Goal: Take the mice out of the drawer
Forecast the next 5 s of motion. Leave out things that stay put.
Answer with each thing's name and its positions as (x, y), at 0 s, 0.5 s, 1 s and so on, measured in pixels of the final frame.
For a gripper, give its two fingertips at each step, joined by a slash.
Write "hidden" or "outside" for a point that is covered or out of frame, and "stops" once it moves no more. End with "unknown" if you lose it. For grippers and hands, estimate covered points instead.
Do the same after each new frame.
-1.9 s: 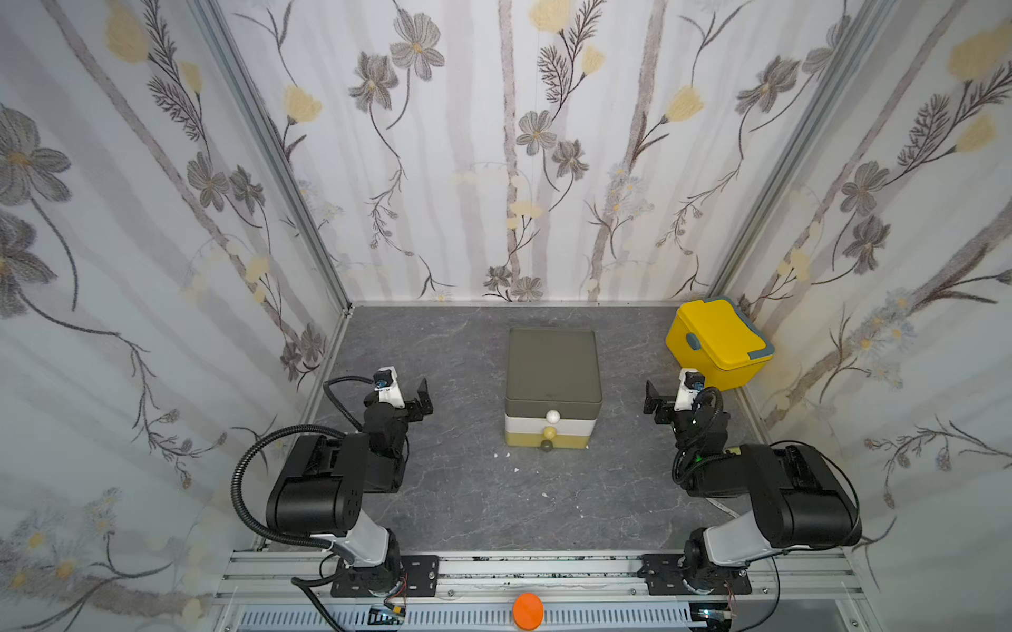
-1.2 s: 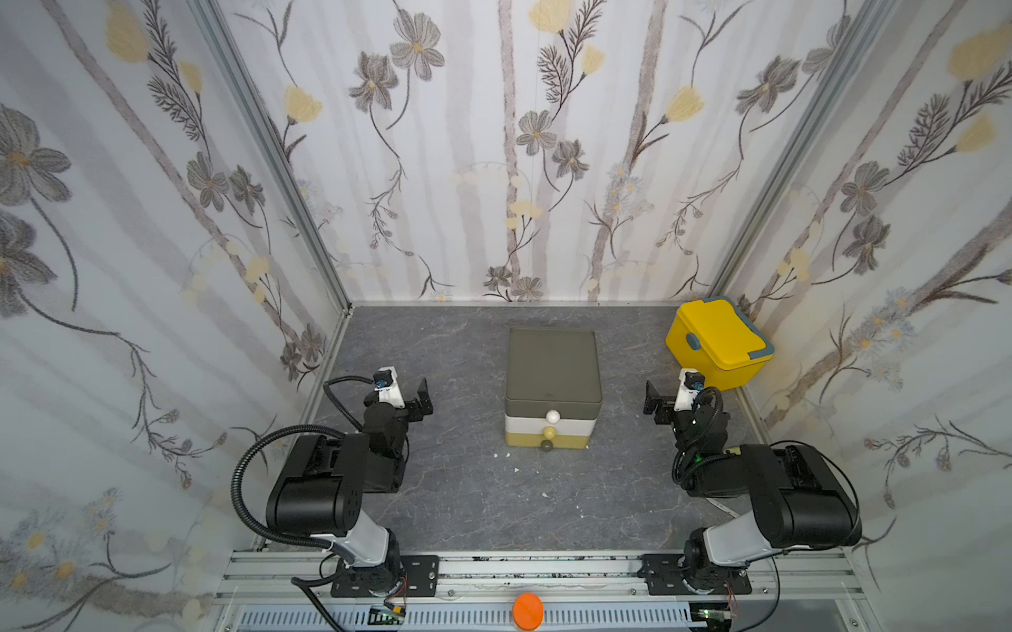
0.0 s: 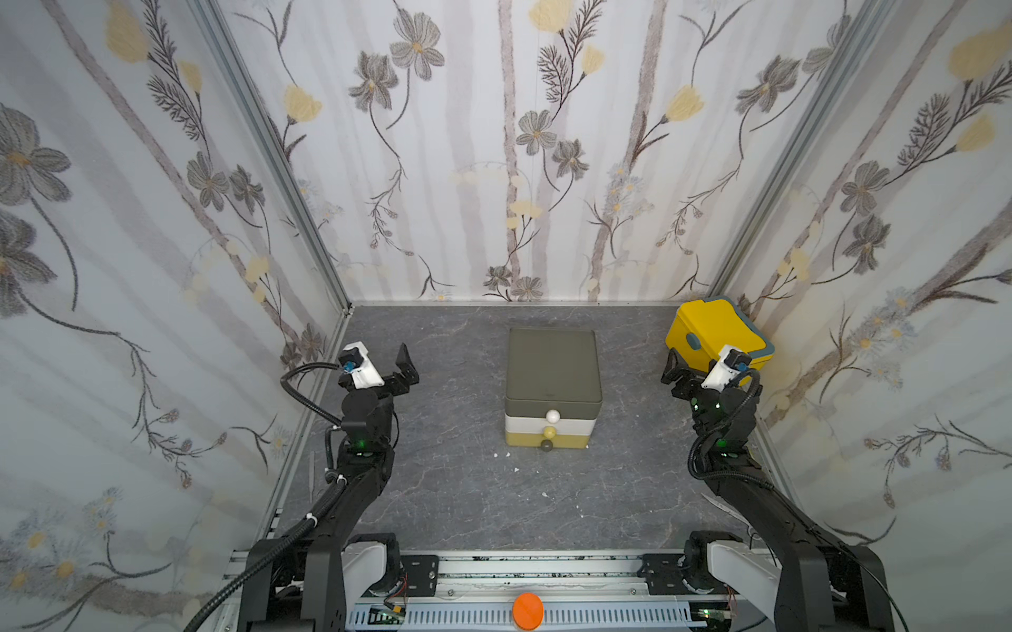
small three-tier drawer cabinet: (552, 387) (552, 387) (544, 384) (536, 381) (530, 379) (530, 376) (530, 376) (520, 372) (507, 368) stops
olive drawer with white knob: (552, 378) (552, 378) (545, 374) (537, 371) (531, 368) (531, 365) (531, 365) (521, 361) (508, 357) stops
left gripper: (405, 344)/(403, 344) (406, 341)/(403, 340) (449, 355)/(446, 353) (492, 368)/(488, 366) (526, 377)/(521, 374) (522, 368)/(517, 365) (481, 330)/(476, 327) (488, 328)/(482, 322) (482, 335)/(476, 329) (489, 334)/(484, 329) (520, 336)/(514, 330)
right gripper: (669, 349)/(672, 349) (629, 344)/(632, 341) (591, 332)/(595, 328) (553, 320)/(557, 315) (525, 305)/(529, 300) (539, 281)/(542, 276) (579, 330)/(582, 325) (559, 334)/(562, 329) (541, 325)/(546, 321) (557, 327)/(561, 321) (559, 357)/(557, 346)

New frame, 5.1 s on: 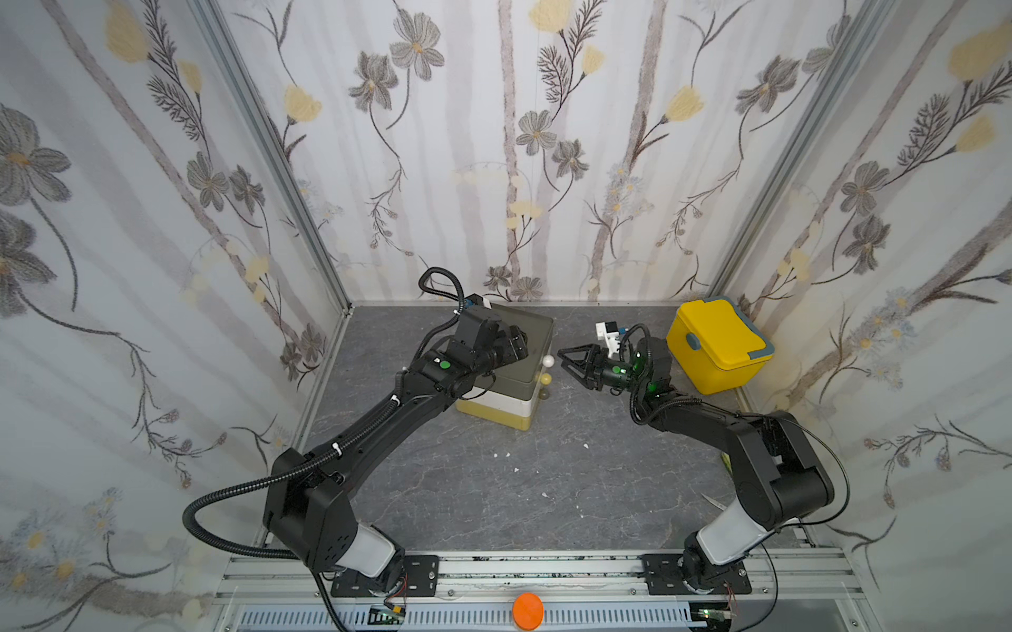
olive drawer with white knob: (504, 355) (504, 355) (493, 354) (497, 354) (507, 356) (528, 360) (543, 363) stops
right gripper: (560, 363)/(557, 351) (547, 370)/(546, 354) (531, 363)/(530, 351) (535, 364)/(533, 356) (547, 366)/(545, 358) (569, 371)/(568, 363) (586, 373)/(584, 365) (590, 376)/(588, 368) (598, 369)/(596, 358) (593, 335)/(596, 329) (569, 345)/(573, 331)

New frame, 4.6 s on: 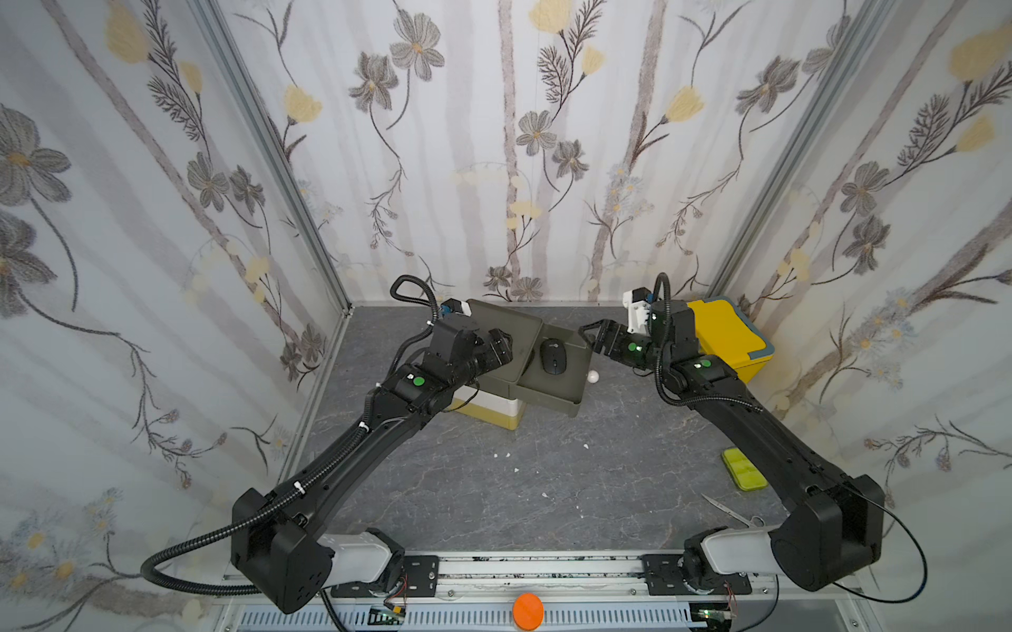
black computer mouse: (553, 355) (553, 355) (553, 355) (554, 354) (555, 349) (576, 329) (636, 378) (635, 402) (635, 410) stops
left gripper: (511, 337)/(504, 332) (508, 339)/(502, 334) (505, 340)/(499, 336) (505, 341)/(498, 336) (506, 340)/(500, 335) (512, 337)/(506, 332) (558, 354)/(553, 349) (570, 358)/(564, 353) (566, 355)/(560, 350) (546, 349)/(540, 344) (515, 341)/(509, 337)
right gripper: (579, 333)/(584, 327) (566, 348)/(570, 332) (554, 362)/(557, 338) (549, 369)/(552, 340) (550, 363)/(553, 335) (571, 343)/(572, 314) (632, 392)/(634, 363) (630, 414)/(631, 387) (629, 421)/(629, 392) (617, 400)/(617, 371) (600, 363)/(598, 338)

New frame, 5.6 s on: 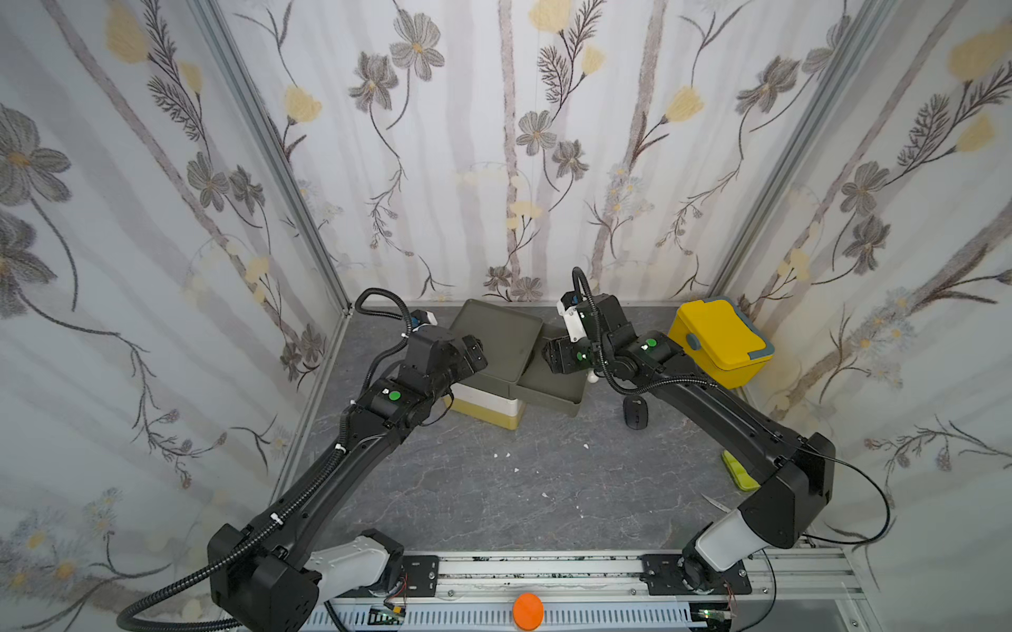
right gripper: (550, 368)/(547, 346) (572, 370)/(571, 347) (592, 377)/(592, 355) (595, 374)/(594, 352) (558, 371)/(553, 351) (546, 387)/(539, 371) (546, 383)/(539, 367) (546, 379)/(539, 363) (543, 377)/(537, 362) (534, 381)/(527, 365) (540, 373)/(533, 355)

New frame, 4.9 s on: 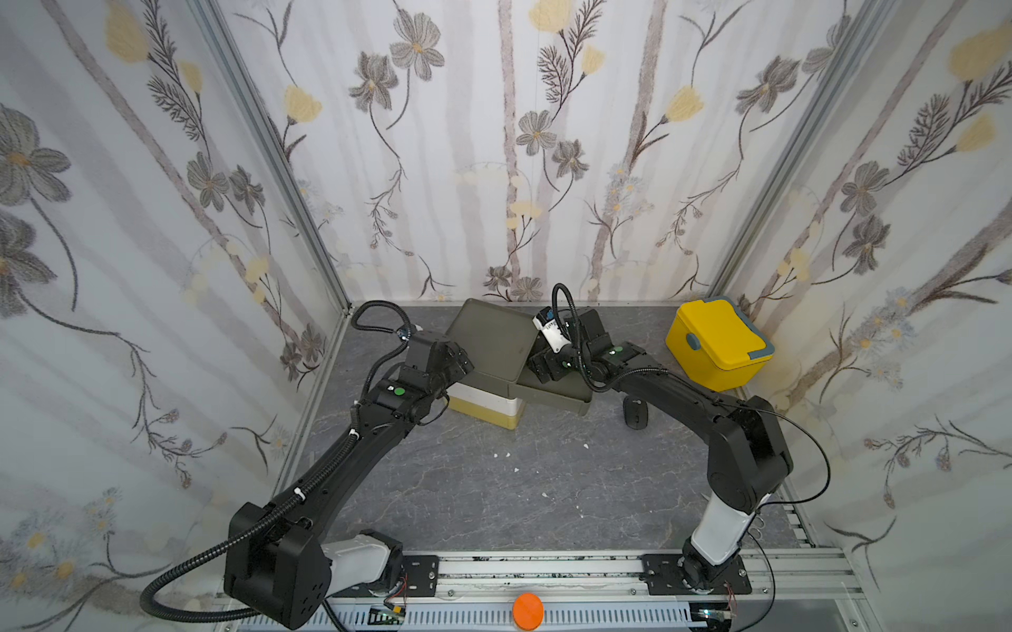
right gripper: (534, 376)/(528, 359) (552, 367)/(545, 347) (549, 368)/(543, 348) (543, 370)/(538, 349) (554, 364)/(549, 342) (541, 367)/(538, 344) (549, 363)/(544, 337) (542, 366)/(540, 339) (539, 364)/(541, 335) stops

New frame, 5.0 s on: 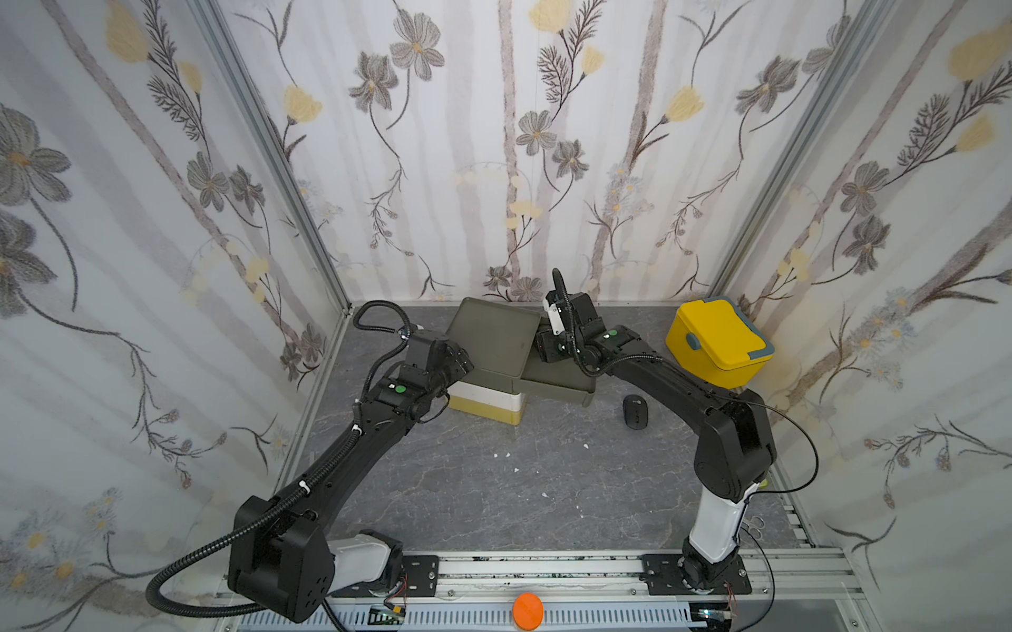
olive drawer with white knob: (557, 360) (557, 360) (557, 360) (557, 360) (557, 360) (557, 360) (557, 360) (557, 360) (552, 359) (532, 356) (503, 351)
black computer mouse: (547, 343) (571, 335) (639, 362) (660, 393) (664, 407) stops
left gripper: (466, 351)/(460, 344) (471, 346)/(465, 340) (489, 346)/(482, 340) (490, 349)/(484, 342) (490, 349)/(484, 343) (490, 346)/(484, 340) (483, 338)/(477, 331) (464, 328)/(457, 321) stops
right gripper: (542, 357)/(544, 329) (569, 351)/(566, 323) (636, 374)/(636, 348) (657, 406)/(657, 379) (661, 419)/(661, 391) (660, 419)/(660, 389) (654, 397)/(655, 372) (625, 365)/(626, 350) (597, 355)/(600, 344) (574, 352)/(577, 342) (544, 349)/(547, 340)

